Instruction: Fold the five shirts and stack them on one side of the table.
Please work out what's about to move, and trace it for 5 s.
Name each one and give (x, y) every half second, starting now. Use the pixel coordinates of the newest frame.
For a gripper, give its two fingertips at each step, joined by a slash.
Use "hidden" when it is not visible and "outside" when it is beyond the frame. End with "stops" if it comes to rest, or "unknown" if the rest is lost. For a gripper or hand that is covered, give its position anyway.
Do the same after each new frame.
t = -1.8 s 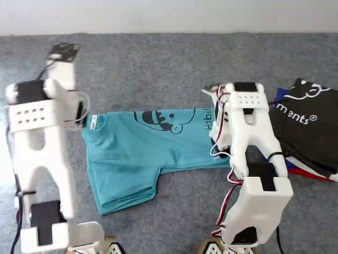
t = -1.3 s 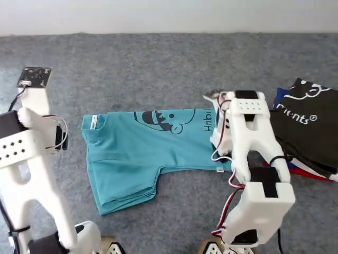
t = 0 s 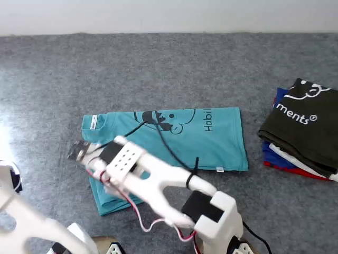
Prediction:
teal T-shirt: (156, 148) (156, 148) (155, 149) (160, 144) (161, 143) (163, 141) (165, 140) stops
right gripper: (118, 192)/(128, 180) (109, 209)/(121, 192) (115, 203)/(118, 198) (111, 177)/(115, 173) (112, 168)/(117, 163) (114, 158)/(118, 153) (115, 149)/(120, 143) (123, 126)/(129, 120) (136, 142)/(141, 137) (151, 155)/(156, 151) (146, 146)/(153, 141)

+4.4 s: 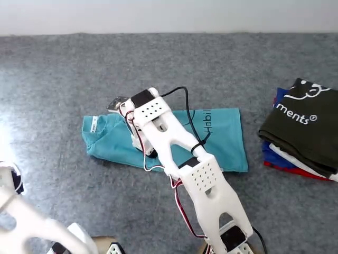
teal T-shirt: (166, 140) (166, 140) (166, 140) (166, 140) (166, 140) (166, 140) (166, 141) (150, 140) (137, 139) (126, 137) (125, 139)
left gripper: (18, 194)/(23, 191) (17, 195)/(22, 192) (16, 196)/(21, 193) (14, 198)/(19, 194) (9, 199)/(14, 195) (9, 199)/(14, 195) (9, 199)/(14, 195) (11, 200)/(15, 197) (14, 202)/(18, 199) (17, 204)/(21, 200) (17, 204)/(21, 200)
right gripper: (152, 157)/(157, 153) (147, 148)/(153, 143) (142, 138)/(150, 133) (151, 132)/(161, 126) (212, 135)/(232, 134) (214, 140)/(228, 138) (216, 145)/(224, 143) (186, 133)/(192, 131) (145, 136)/(151, 133) (106, 142)/(111, 138) (99, 142)/(110, 130)

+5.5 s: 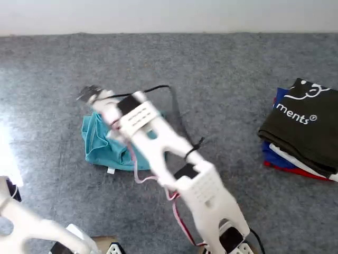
left gripper: (17, 204)/(21, 200) (17, 204)/(21, 200) (17, 204)/(21, 200) (15, 205)/(20, 202) (15, 201)/(20, 198) (35, 172)/(42, 168) (75, 150)/(89, 148) (79, 151)/(95, 149) (84, 151)/(101, 151) (87, 146)/(98, 146) (90, 141)/(96, 141)
right gripper: (122, 144)/(132, 134) (103, 146)/(110, 137) (94, 148)/(99, 141) (85, 150)/(90, 142) (84, 143)/(91, 134) (121, 118)/(130, 111) (151, 125)/(157, 121) (183, 130)/(190, 127) (215, 135)/(222, 133) stops

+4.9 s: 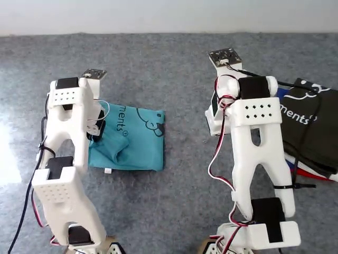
left gripper: (90, 141)/(96, 141) (91, 139)/(97, 138) (84, 130)/(89, 129) (83, 133)/(89, 132) (85, 134)/(100, 133) (87, 132)/(101, 131) (87, 135)/(99, 135) (87, 137)/(98, 137) (85, 134)/(98, 133) (87, 135)/(101, 134) (95, 133)/(107, 132)

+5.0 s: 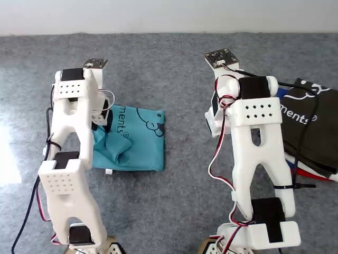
teal T-shirt: (124, 138) (124, 138) (124, 138) (124, 138) (124, 138) (124, 138) (121, 140) (118, 142) stops
left gripper: (95, 133)/(107, 132) (95, 139)/(101, 138) (87, 135)/(92, 134) (81, 127)/(87, 125) (81, 119)/(87, 117) (103, 113)/(110, 111) (93, 132)/(102, 131) (83, 151)/(95, 152) (54, 153)/(64, 154) (25, 175)/(32, 172) (13, 197)/(18, 192)
right gripper: (216, 137)/(223, 135) (216, 137)/(223, 135) (216, 137)/(223, 135) (216, 137)/(223, 135) (216, 137)/(223, 135) (216, 137)/(223, 135) (222, 141)/(229, 139) (228, 146)/(234, 144) (204, 140)/(211, 138) (152, 145)/(158, 141) (99, 168)/(103, 163)

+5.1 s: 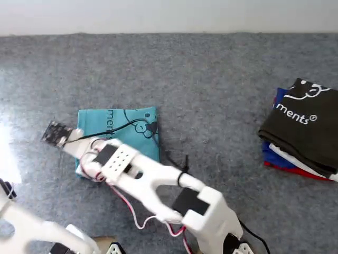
teal T-shirt: (118, 142) (118, 142) (120, 141) (124, 139) (124, 139) (124, 139) (124, 139) (129, 142) (157, 148) (178, 139) (180, 127)
left gripper: (11, 200)/(16, 196) (11, 200)/(16, 196) (15, 202)/(20, 198) (20, 205)/(24, 201) stops
right gripper: (89, 174)/(93, 168) (92, 155)/(97, 149) (133, 135)/(138, 131) (145, 141)/(155, 134) (142, 153)/(159, 143) (137, 153)/(158, 147) (138, 156)/(154, 151) (147, 157)/(154, 153) (185, 150)/(190, 145) (209, 127)/(213, 120) (206, 113)/(210, 104)

